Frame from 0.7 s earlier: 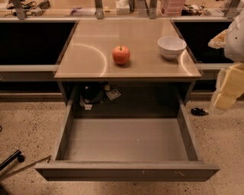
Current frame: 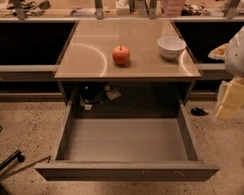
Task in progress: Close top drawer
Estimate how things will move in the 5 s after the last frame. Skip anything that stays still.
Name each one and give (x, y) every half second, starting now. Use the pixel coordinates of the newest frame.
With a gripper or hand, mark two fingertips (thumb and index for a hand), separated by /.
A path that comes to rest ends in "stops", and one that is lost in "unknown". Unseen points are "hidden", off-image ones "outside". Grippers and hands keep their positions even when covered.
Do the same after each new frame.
robot gripper: (209, 56)/(218, 122) (204, 77)/(214, 140) (199, 97)/(209, 159) (195, 107)/(208, 171) (181, 126)/(199, 193) (164, 135)/(189, 193) (155, 137)/(181, 193) (155, 153)/(181, 193) (154, 168)/(181, 193) (149, 181)/(174, 193) (136, 181)/(159, 193)
human hand: outside outside outside outside (203, 113)/(202, 117) (197, 105)/(199, 109) outside outside outside outside outside

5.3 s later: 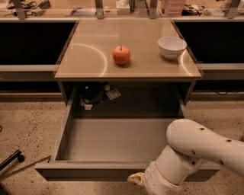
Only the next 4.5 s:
grey top drawer: (127, 133) (127, 128) (127, 124) (126, 121) (126, 116) (126, 109) (126, 108) (126, 103) (126, 97) (126, 97)
robot gripper: (128, 179)/(150, 193) (128, 170)/(151, 193) (129, 161)/(151, 193) (134, 158)/(154, 193) (144, 150)/(161, 193) (152, 140)/(166, 184) (151, 137)/(164, 173) (152, 129)/(162, 166) (152, 120)/(161, 159) (152, 118)/(160, 153)

